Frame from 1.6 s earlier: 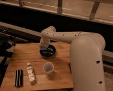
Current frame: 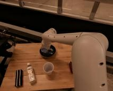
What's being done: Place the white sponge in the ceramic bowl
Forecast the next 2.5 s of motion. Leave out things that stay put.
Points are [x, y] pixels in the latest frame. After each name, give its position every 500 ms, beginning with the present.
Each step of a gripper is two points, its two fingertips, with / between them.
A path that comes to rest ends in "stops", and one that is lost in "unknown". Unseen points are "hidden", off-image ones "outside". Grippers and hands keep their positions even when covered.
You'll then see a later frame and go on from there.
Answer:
white sponge: [44, 50] [44, 50] [44, 50] [46, 48] [48, 48] [49, 50]
robot's right gripper: [43, 48]/[46, 49] [43, 49]/[47, 49] [42, 49]/[47, 49] [46, 46]/[47, 47] [46, 47]/[53, 49] [46, 47]/[54, 49]

